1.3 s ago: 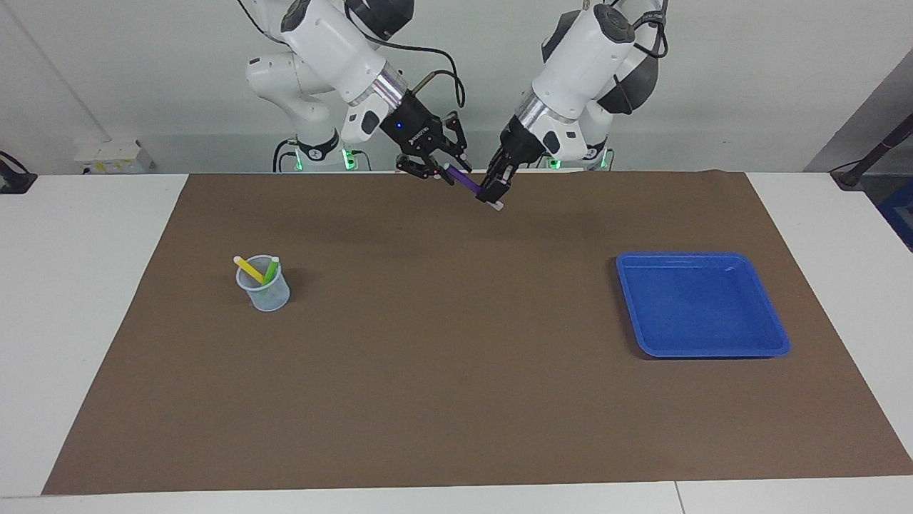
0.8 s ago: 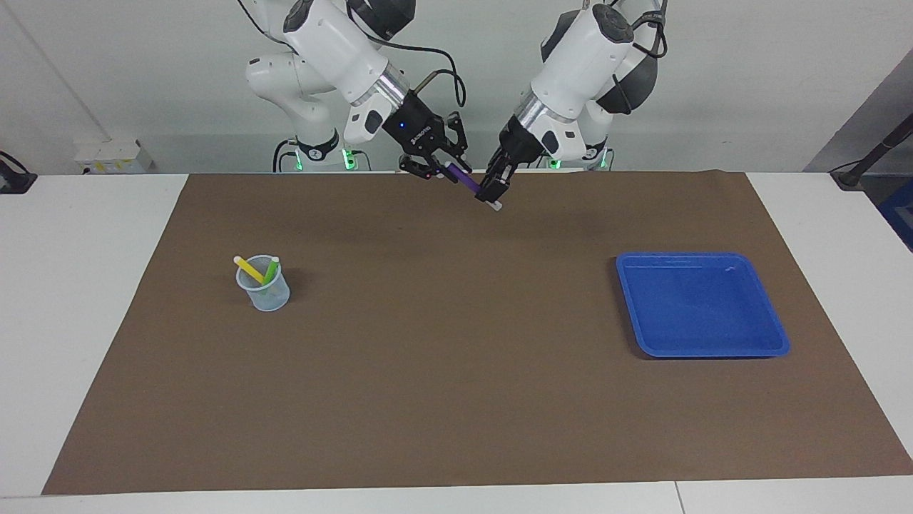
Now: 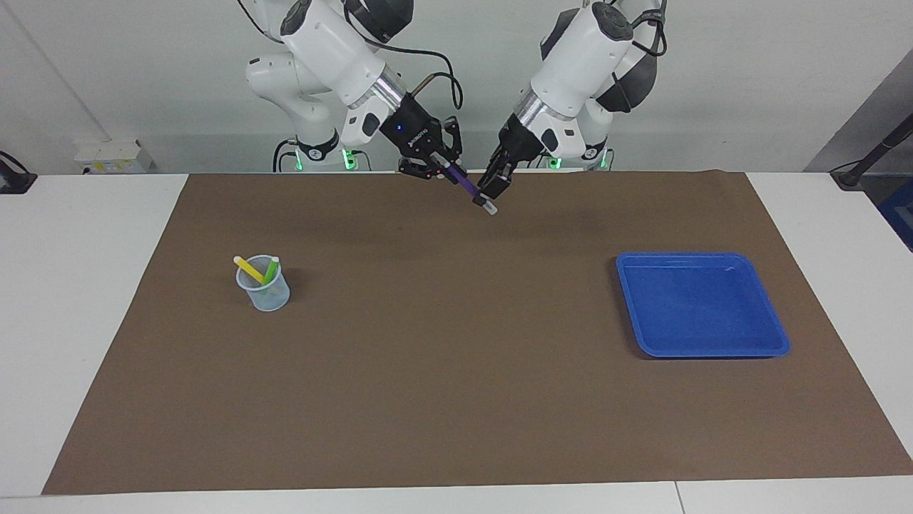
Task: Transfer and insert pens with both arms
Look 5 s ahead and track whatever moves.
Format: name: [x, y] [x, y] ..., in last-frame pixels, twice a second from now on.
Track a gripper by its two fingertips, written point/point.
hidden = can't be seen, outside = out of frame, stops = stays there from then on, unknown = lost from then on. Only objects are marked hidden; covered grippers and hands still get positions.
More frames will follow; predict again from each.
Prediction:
purple pen: [471, 190] [428, 211] [370, 232] [314, 243] [268, 247] [251, 254] [257, 259] [262, 265] [266, 274] [270, 280] [271, 281]
robot's left gripper: [477, 203]/[480, 189] [495, 211]/[499, 183] [583, 232]/[586, 204] [635, 236]/[649, 212] [680, 215]/[711, 199] [691, 201]/[729, 192] [688, 211]/[730, 203] [684, 205]/[726, 198] [676, 199]/[719, 193] stops
robot's right gripper: [458, 181]/[465, 176] [417, 202]/[425, 197] [358, 221]/[367, 217] [299, 232]/[309, 229] [258, 236]/[268, 234] [241, 243]/[251, 241] [247, 248]/[257, 245] [249, 250]/[258, 246] [254, 261]/[263, 258] [254, 267]/[267, 262] [236, 271]/[278, 252]

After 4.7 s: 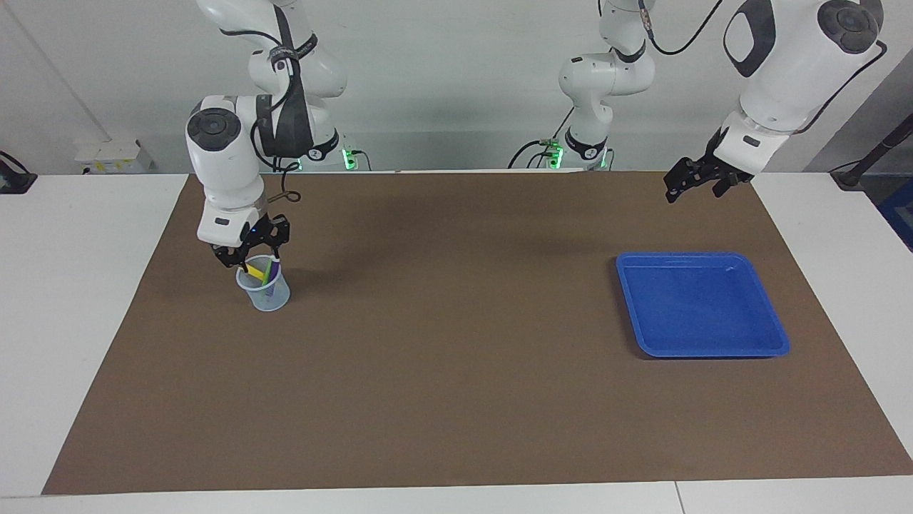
robot's right gripper: [247, 270]/[273, 258] [232, 269]/[275, 251] [218, 263]/[265, 246] [203, 248]/[255, 233] [198, 236]/[253, 222] [169, 227]/[228, 214] [168, 222]/[226, 209] [163, 223]/[222, 211] stops

